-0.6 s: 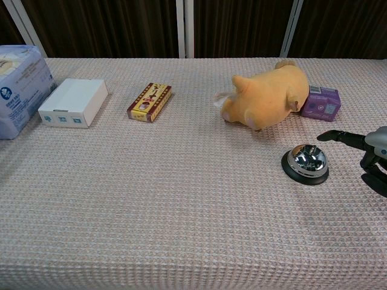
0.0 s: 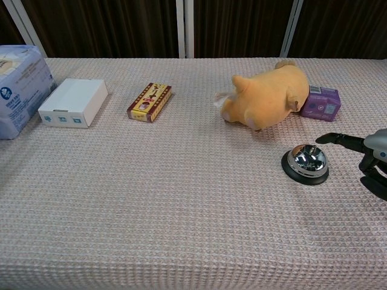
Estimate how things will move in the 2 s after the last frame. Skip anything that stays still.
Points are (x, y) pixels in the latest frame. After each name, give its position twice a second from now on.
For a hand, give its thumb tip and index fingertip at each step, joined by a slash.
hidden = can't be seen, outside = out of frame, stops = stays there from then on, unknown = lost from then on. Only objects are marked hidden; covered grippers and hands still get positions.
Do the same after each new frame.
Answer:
right hand: (360, 178)/(316, 141) (359, 179)/(314, 141) (358, 187)/(312, 146) (356, 182)/(311, 143) (356, 178)/(311, 140)

